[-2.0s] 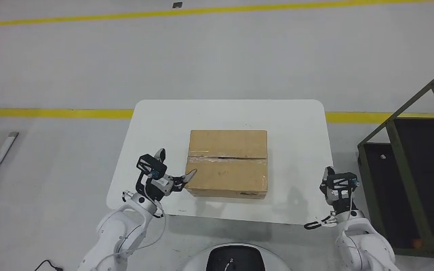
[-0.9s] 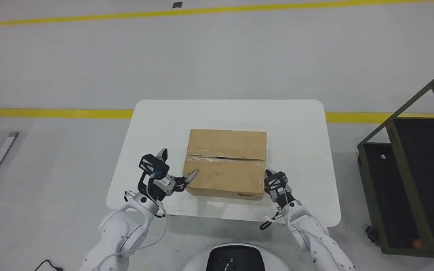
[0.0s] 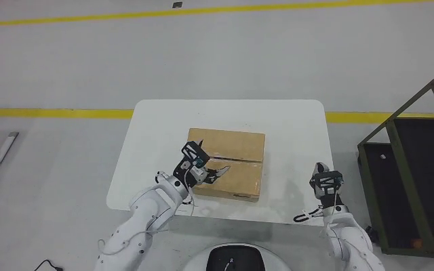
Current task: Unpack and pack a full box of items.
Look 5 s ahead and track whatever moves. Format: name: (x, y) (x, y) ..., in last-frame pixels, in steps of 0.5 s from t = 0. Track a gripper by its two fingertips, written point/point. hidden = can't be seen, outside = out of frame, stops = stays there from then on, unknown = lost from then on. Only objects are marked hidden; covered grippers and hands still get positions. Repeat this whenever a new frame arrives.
robot's left gripper: (200, 139)/(231, 170) (212, 138)/(241, 167) (218, 142)/(246, 171) (218, 147)/(243, 169) (227, 156)/(233, 160) (226, 152)/(227, 153) (201, 139)/(201, 139) (157, 133)/(157, 133) (135, 139)/(136, 139) (133, 146)/(135, 147) (105, 147)/(141, 152)

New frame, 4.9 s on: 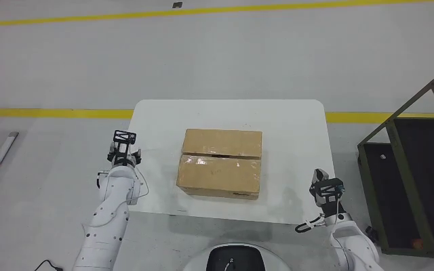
robot's left gripper: (109, 146)/(143, 152) (93, 149)/(133, 149) (118, 144)/(156, 145) (184, 136)/(217, 155) (203, 140)/(231, 164) (201, 127)/(227, 153) (215, 129)/(231, 148) (227, 140)/(230, 143) (230, 145)/(233, 149) (214, 116)/(236, 144) (207, 103)/(231, 130)
robot's right gripper: (314, 169)/(314, 169) (312, 169)/(313, 169) (312, 166)/(312, 166) (312, 167)/(312, 167) (315, 169)/(316, 169) (318, 168)/(319, 168) (314, 165)/(318, 164) (315, 168)/(318, 167) (318, 167)/(319, 167) (319, 169)/(323, 168) (322, 170)/(325, 169)

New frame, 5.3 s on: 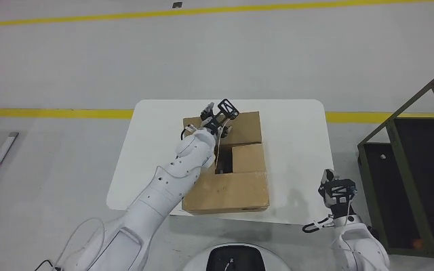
robot's left gripper: (208, 104)/(232, 129) (208, 108)/(231, 133) (211, 108)/(234, 133) (205, 102)/(235, 125) (195, 122)/(227, 147) (179, 137)/(212, 161) (146, 134)/(185, 148) (142, 135)/(181, 146) stops
robot's right gripper: (322, 170)/(325, 169) (322, 169)/(323, 169) (321, 169)/(324, 168) (319, 163)/(323, 162) (291, 173)/(291, 173) (288, 173)/(288, 173) (262, 184)/(262, 184) (262, 181)/(263, 181) (262, 161)/(262, 161) (254, 173)/(262, 157) (253, 177)/(258, 162)

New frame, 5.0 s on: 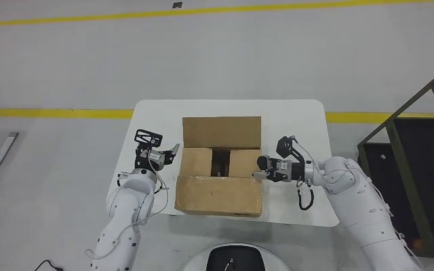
brown cardboard box: (220, 167) (220, 167) (220, 167) (220, 167) (220, 167) (219, 157) stops
small spray bottle: (218, 188) (218, 188) (218, 188) (218, 188) (218, 188) (224, 178) (225, 179) (221, 180) (220, 180) (220, 181) hidden
robot's left gripper: (142, 135)/(181, 146) (142, 135)/(181, 146) (142, 135)/(181, 146) (142, 135)/(182, 146) (142, 135)/(181, 146) (142, 135)/(181, 146) (142, 135)/(182, 146) (161, 134)/(197, 152) (205, 152)/(207, 154) (215, 163)/(215, 164) (218, 169)/(218, 169)
robot's right gripper: (253, 177)/(258, 162) (252, 184)/(256, 167) (253, 185)/(258, 168) (250, 187)/(254, 172) (250, 182)/(250, 180) (254, 157)/(254, 156) (253, 164)/(253, 163) (253, 166)/(253, 165) (254, 167)/(255, 167) (254, 167)/(254, 166) (252, 177)/(262, 157)

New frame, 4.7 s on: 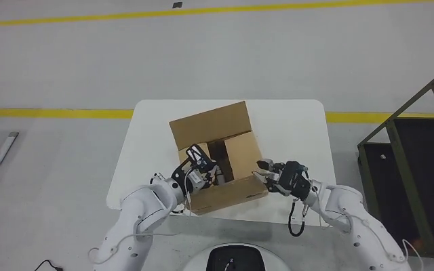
brown cardboard box: (220, 159) (220, 159) (220, 159) (220, 159) (220, 159) (220, 160) (222, 166) (224, 171) stops
robot's left gripper: (217, 165)/(217, 165) (220, 172)/(220, 173) (220, 177)/(220, 177) (222, 182)/(222, 182) (223, 195)/(223, 195) (221, 200)/(222, 200) (202, 169)/(222, 199) (195, 162)/(221, 195) (195, 160)/(221, 193) (196, 160)/(222, 192) (193, 159)/(221, 188)
robot's right gripper: (250, 174)/(257, 161) (257, 176)/(268, 155) (275, 164)/(287, 148) (285, 159)/(285, 159) (277, 161)/(277, 161) (265, 170)/(265, 169) (251, 196)/(251, 196) (249, 215)/(249, 215) (248, 213)/(248, 212) (246, 211)/(246, 210) (255, 185)/(256, 184)

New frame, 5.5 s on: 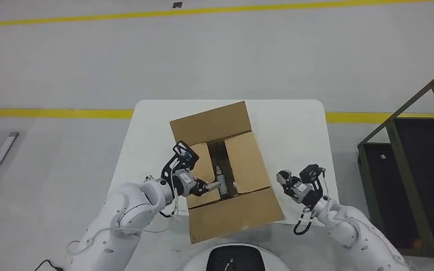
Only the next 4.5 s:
brown cardboard box: (224, 171) (217, 173) (210, 175) (207, 175) (205, 175) (203, 175) (205, 172) (208, 169) (219, 169) (221, 170)
small spray bottle: (221, 182) (215, 183) (209, 185) (207, 185) (205, 184) (204, 182) (206, 180) (208, 178) (222, 179) (224, 179)
clear bottle with blue and white label: hidden hidden hidden hidden hidden hidden hidden (189, 175) (208, 176) (209, 177)
robot's left gripper: (194, 158)/(221, 186) (191, 156)/(219, 183) (176, 151)/(207, 177) (175, 151)/(206, 175) (174, 161)/(204, 183) (169, 159)/(197, 178) (177, 162)/(178, 163) (177, 160)/(178, 160) (182, 163)/(183, 163) (163, 156)/(181, 159)
robot's right gripper: (276, 174)/(276, 174) (253, 186)/(253, 186) (258, 179)/(258, 179) (266, 179)/(266, 179) (269, 181)/(270, 181) (269, 182)/(269, 182) (268, 182)/(268, 182) (273, 180)/(273, 180) (278, 177)/(279, 177) (280, 176)/(280, 176)

